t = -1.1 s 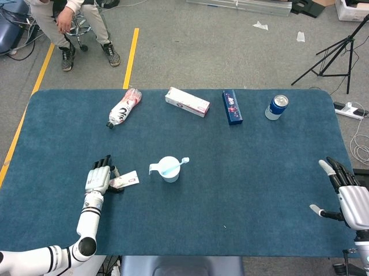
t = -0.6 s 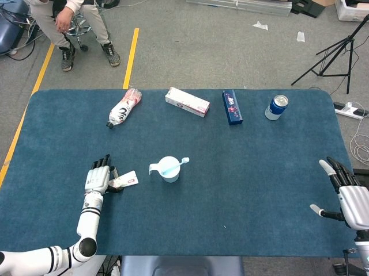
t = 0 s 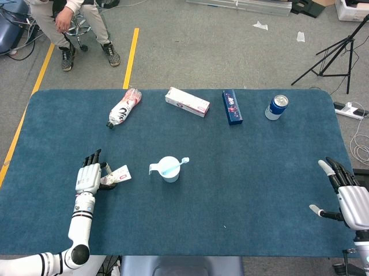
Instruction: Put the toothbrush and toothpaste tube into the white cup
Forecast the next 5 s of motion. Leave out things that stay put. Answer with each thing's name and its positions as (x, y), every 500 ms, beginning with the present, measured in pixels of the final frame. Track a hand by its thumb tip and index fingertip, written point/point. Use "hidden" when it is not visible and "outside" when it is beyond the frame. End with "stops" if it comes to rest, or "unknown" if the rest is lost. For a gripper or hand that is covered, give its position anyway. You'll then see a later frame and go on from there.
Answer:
white toothpaste tube: (115, 177) (100, 171) (99, 167) (117, 159) (128, 152) (145, 153) (159, 156) (166, 160) (167, 161) (163, 162) (161, 163)
left robot hand: (116, 185)/(111, 173) (107, 176)/(99, 167) (105, 170)/(95, 162) (124, 163)/(115, 152) (134, 158)/(126, 145) (152, 159)/(143, 145) (166, 163)/(157, 148) (172, 167)/(164, 153) (172, 168)/(164, 155) (170, 168)/(163, 158) (168, 171)/(161, 160)

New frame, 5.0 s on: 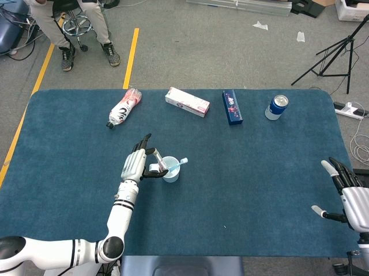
left robot hand: (168, 171)/(161, 160) (169, 172)/(161, 162) (169, 173)/(161, 163) (168, 172)/(162, 161) (165, 169)/(163, 155) (163, 167)/(164, 149) (165, 168)/(166, 150) (169, 172)/(167, 150) (172, 179)/(166, 146) (169, 178)/(161, 142) (156, 179)/(147, 141)

